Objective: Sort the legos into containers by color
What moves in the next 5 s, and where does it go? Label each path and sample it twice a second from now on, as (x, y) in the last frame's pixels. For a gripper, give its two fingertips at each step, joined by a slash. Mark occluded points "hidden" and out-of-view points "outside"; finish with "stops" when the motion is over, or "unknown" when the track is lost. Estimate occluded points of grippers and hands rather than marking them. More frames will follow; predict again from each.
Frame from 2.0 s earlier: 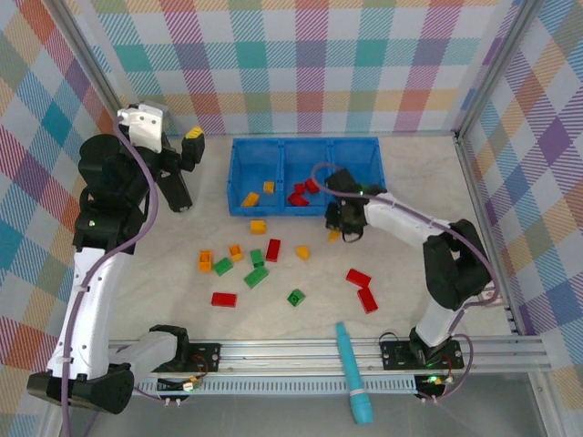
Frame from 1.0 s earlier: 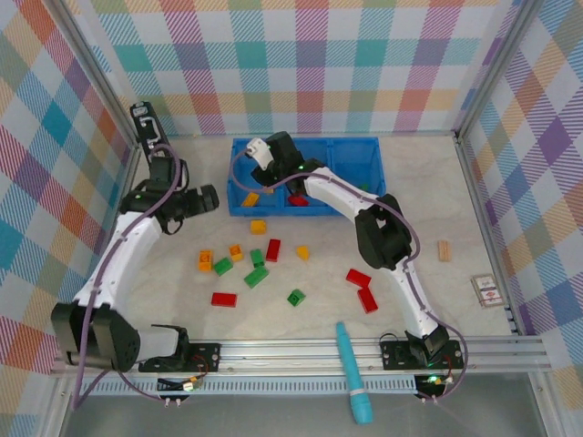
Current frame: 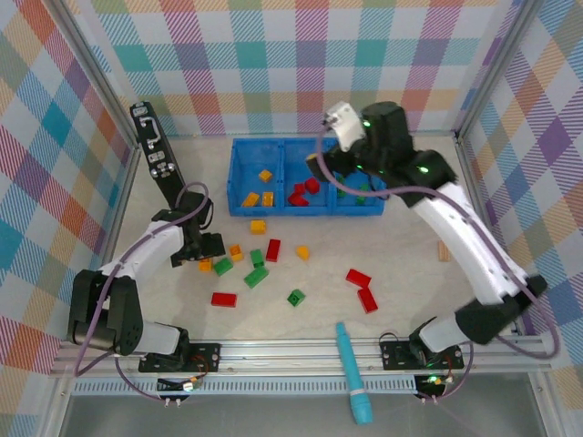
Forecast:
large orange brick: (206, 260) (206, 260) (208, 244) (213, 219) hidden (258, 187) stops
robot's left gripper: (186, 259)/(215, 252) (191, 261)/(213, 257) (201, 264)/(211, 262) (225, 179)/(234, 177) (250, 180)/(259, 179) (254, 182)/(264, 181) (247, 169)/(264, 168) (284, 216)/(303, 217) (292, 244)/(310, 243) (298, 255)/(313, 255) (297, 253)/(307, 253)
robot's right gripper: (311, 158)/(342, 132) (358, 196)/(393, 171) (354, 203)/(387, 177) (355, 203)/(390, 174) (358, 204)/(392, 175) (359, 203)/(395, 175) (359, 204)/(394, 175) (356, 206)/(390, 177) (356, 208)/(390, 179) (354, 213)/(387, 183) (355, 214)/(388, 184)

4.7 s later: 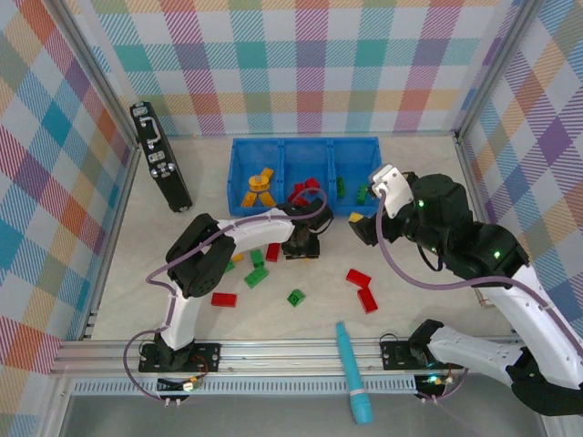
robot's left gripper: (298, 256)/(311, 255) (283, 236)/(293, 235) (249, 166)/(259, 163) (249, 185)/(260, 183) (249, 178)/(262, 175) (242, 204)/(260, 205) (248, 224)/(266, 226) (255, 228)/(269, 229) (252, 225)/(264, 226) (244, 181)/(258, 182) (245, 183)/(257, 183)
robot's right gripper: (355, 213)/(388, 184) (356, 213)/(389, 184) (355, 212)/(388, 183) (350, 205)/(383, 175) (348, 204)/(381, 174) (343, 204)/(375, 174) (338, 204)/(369, 174) stops

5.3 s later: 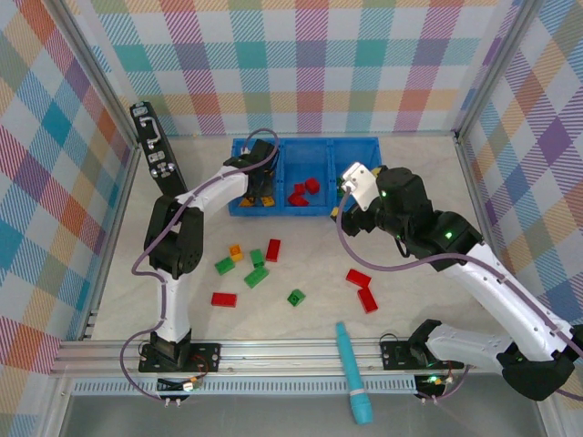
stepped orange brick: (236, 253) (236, 253) (236, 253) (236, 253) (237, 253) (240, 253) hidden (252, 187) (258, 187) stops
robot's left gripper: (248, 189)/(261, 189) (245, 193)/(262, 192) (221, 226)/(239, 224) (224, 250)/(242, 246) (232, 256)/(246, 253) (237, 252)/(246, 250) (242, 188)/(251, 187) (243, 176)/(253, 174) (243, 170)/(260, 168) (204, 115)/(230, 117) (175, 141)/(208, 147)
robot's right gripper: (338, 208)/(367, 178) (340, 209)/(370, 179) (335, 211)/(364, 182) (330, 211)/(359, 181) (330, 211)/(358, 181) (330, 211)/(358, 181) (333, 226)/(363, 203) (351, 271)/(382, 272) (353, 291)/(384, 298) (356, 302)/(384, 306) (362, 299)/(371, 299)

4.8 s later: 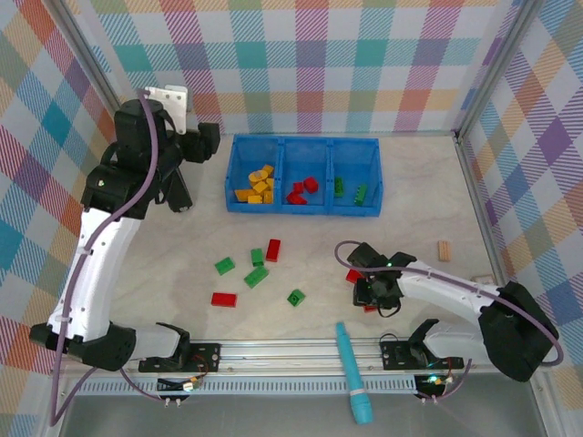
long red brick: (368, 300) hidden hidden (308, 194) (312, 196) stops
long red brick: (358, 278) (358, 278) (358, 278) (358, 278) (358, 278) (358, 278) (358, 278) (358, 278) (355, 271) (344, 249) (310, 189)
robot's left gripper: (180, 122)/(211, 126) (170, 153)/(204, 159) (168, 153)/(205, 161) (162, 153)/(203, 162) stops
robot's right gripper: (360, 301)/(375, 302) (342, 240)/(351, 238) (300, 179)/(308, 173) (295, 187)/(306, 177) (309, 188)/(336, 171) (350, 273)/(374, 251) (362, 298)/(374, 269) (362, 294)/(371, 267) (361, 285)/(365, 273) (345, 251)/(348, 243) (309, 191)/(313, 182)

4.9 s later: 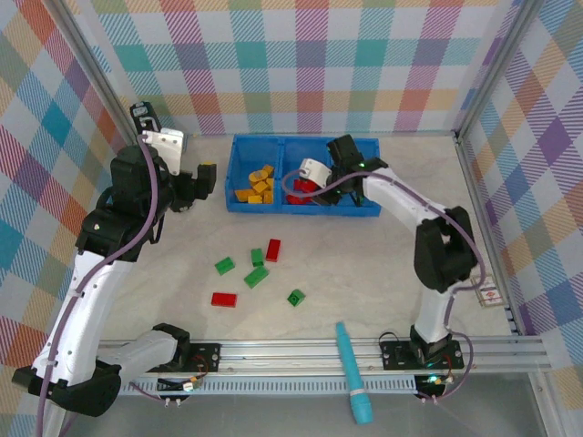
long red brick: (313, 188) (297, 189) stops
robot's right gripper: (315, 197)/(319, 188) (300, 190)/(305, 177) (303, 194)/(310, 177) (299, 258)/(316, 242) (289, 304)/(311, 292) (292, 308)/(308, 297) (303, 290)/(312, 283) (342, 209)/(353, 205) (354, 186)/(366, 183) (346, 185)/(365, 179) (290, 220)/(310, 211)

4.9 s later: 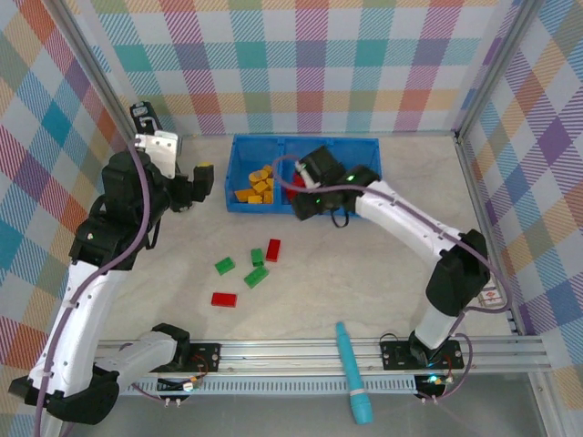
small green brick: (257, 258) (257, 258) (257, 258) (258, 257) (261, 257) hidden hidden hidden hidden hidden (349, 172)
long red brick: (273, 250) (273, 250) (273, 250) (279, 249) (288, 248) stops
robot's right gripper: (302, 207)/(322, 198) (263, 252)/(284, 247) (244, 247)/(264, 243) (248, 256)/(264, 252) (255, 256)/(264, 253) (287, 201)/(296, 195) (350, 156)/(361, 152) (352, 159)/(361, 157) (343, 167)/(352, 166) (342, 172)/(355, 171) (349, 153)/(366, 152)

